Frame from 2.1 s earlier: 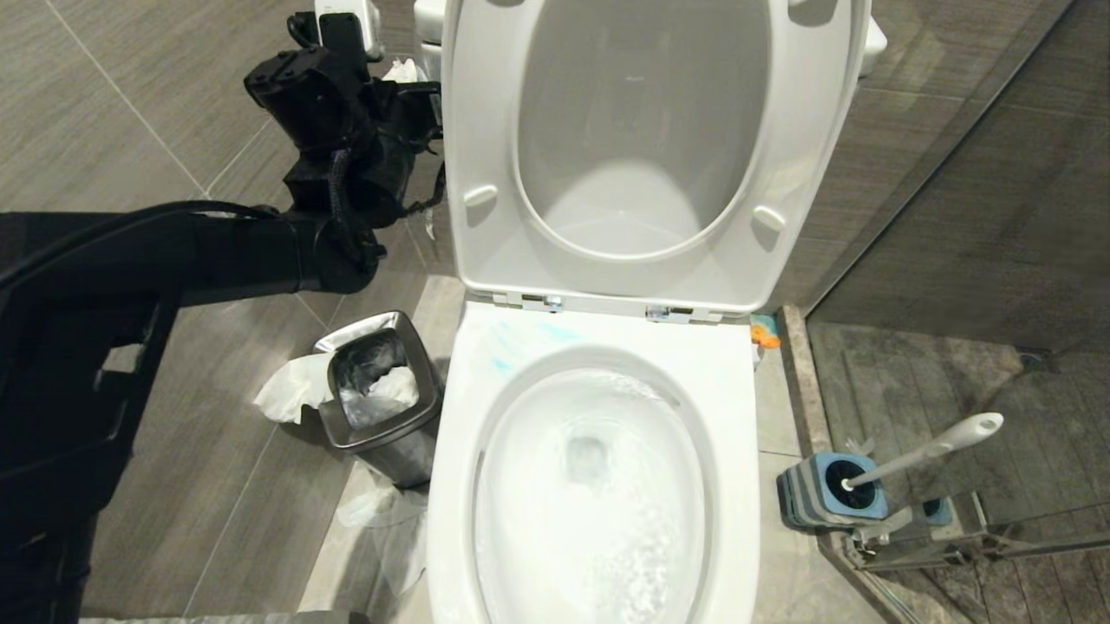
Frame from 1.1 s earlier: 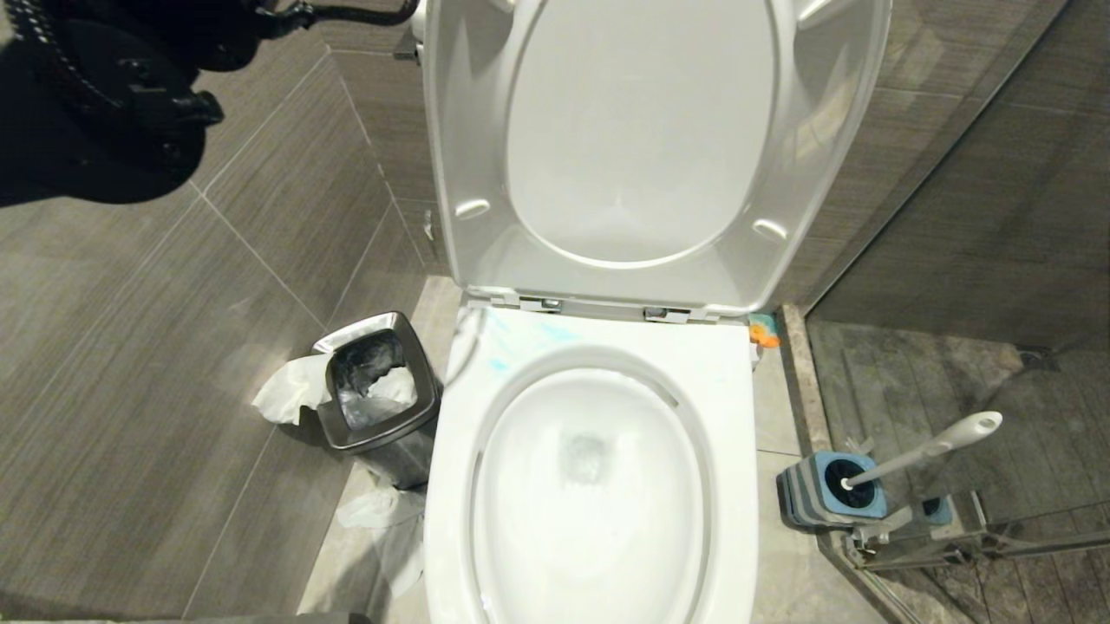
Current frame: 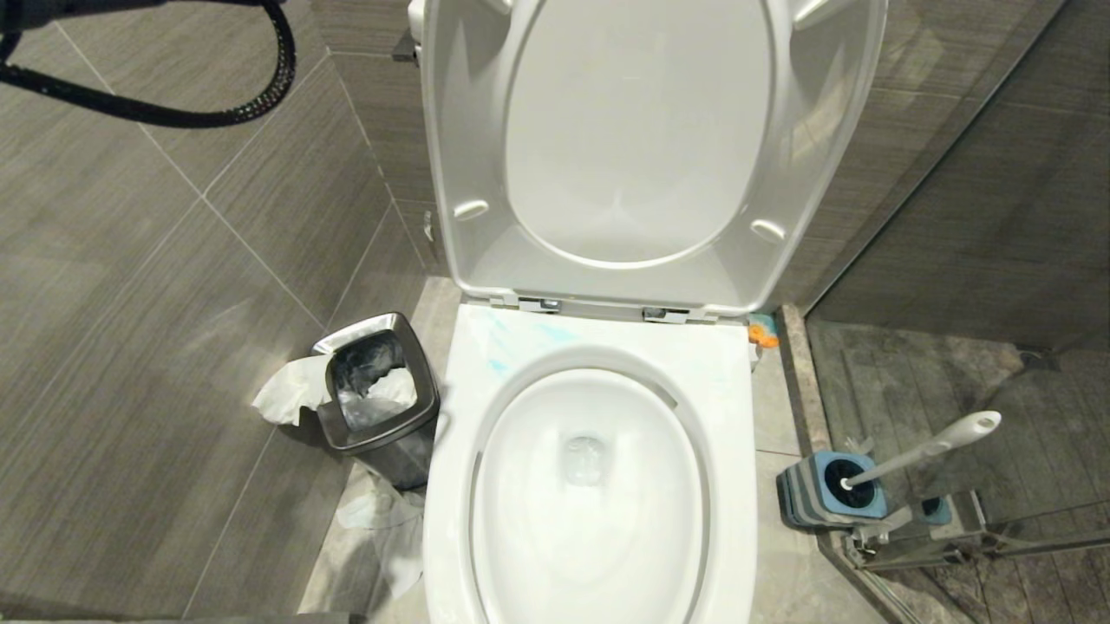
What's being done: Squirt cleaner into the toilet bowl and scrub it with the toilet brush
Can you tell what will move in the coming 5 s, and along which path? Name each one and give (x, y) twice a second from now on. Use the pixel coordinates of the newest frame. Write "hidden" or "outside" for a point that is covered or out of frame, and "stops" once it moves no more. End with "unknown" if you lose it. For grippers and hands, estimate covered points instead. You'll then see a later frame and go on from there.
robot's left gripper: outside outside outside outside outside outside outside (409, 0) (442, 13) (463, 18) outside

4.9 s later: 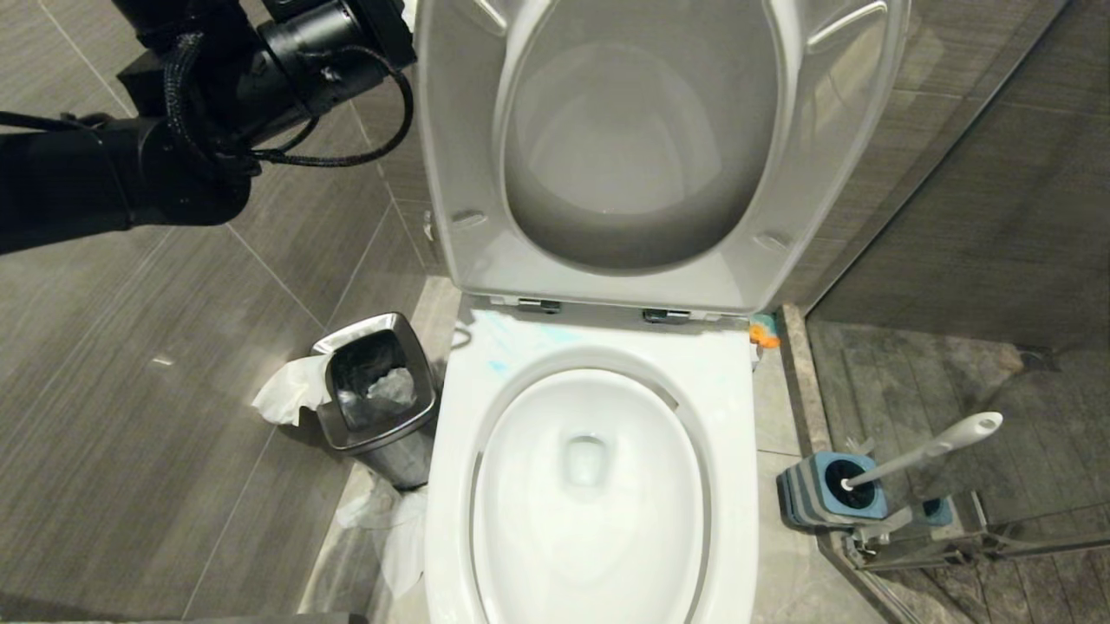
white toilet lid: (649, 102) (649, 103) (650, 104) (652, 107) (654, 110) (655, 122) (647, 153) (636, 188) (631, 220) (627, 246) (626, 262)
white toilet seat ring: (652, 107) (653, 108) (654, 109) (657, 115) (659, 121) (662, 138) (650, 199) (634, 269) (626, 316) (620, 355) (619, 381)
robot's left gripper: outside outside (454, 12) (430, 25) (406, 31) (405, 53) (381, 113) (349, 109) (280, 46) outside outside

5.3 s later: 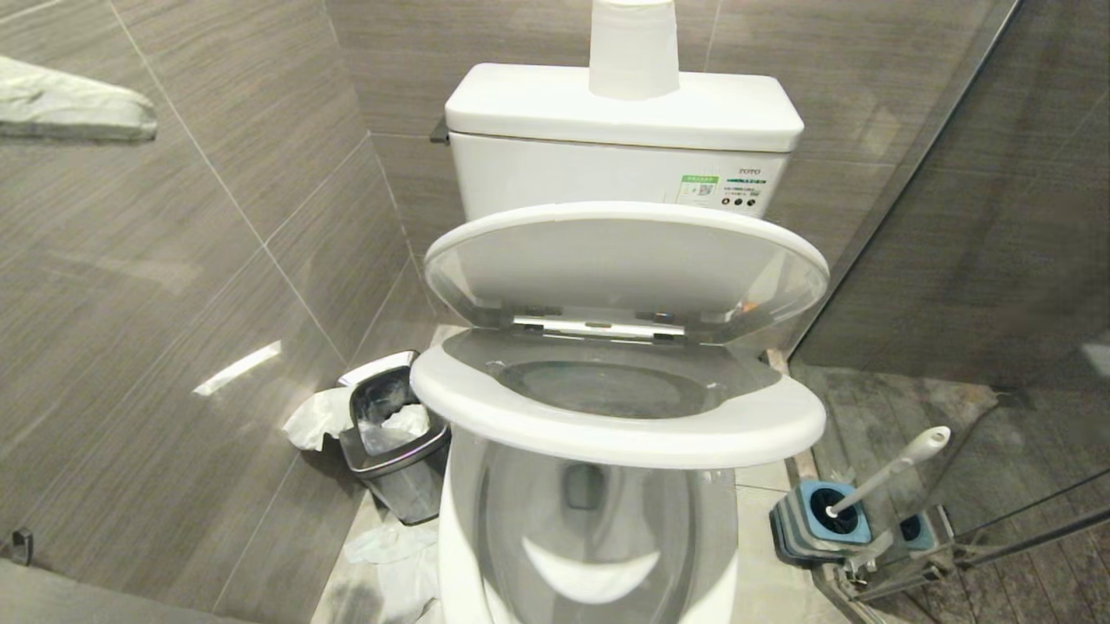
white toilet lid: (624, 272) (624, 288) (622, 304) (616, 321) (610, 336) (610, 348) (610, 361) (608, 414) (605, 468) (601, 484) (597, 498)
white toilet seat ring: (617, 399) (616, 420) (614, 435) (609, 442) (605, 445) (605, 456) (605, 465) (604, 476) (604, 487) (600, 498) (597, 508)
robot's left gripper: (75, 109) (164, 134) (170, 134) (194, 151) (277, 192) (416, 269) (473, 282) (459, 383) (434, 429) (455, 456) (499, 471)

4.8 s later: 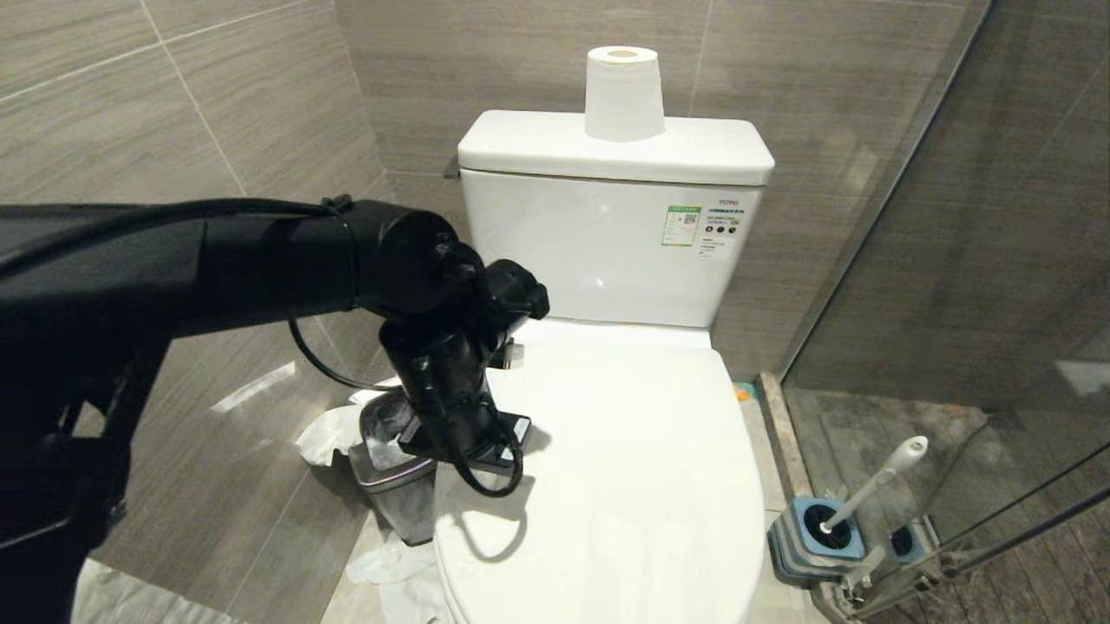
robot's left gripper: (483, 466) (499, 490) (504, 514) (500, 522) (460, 428) (255, 336) (4, 482) outside outside outside outside

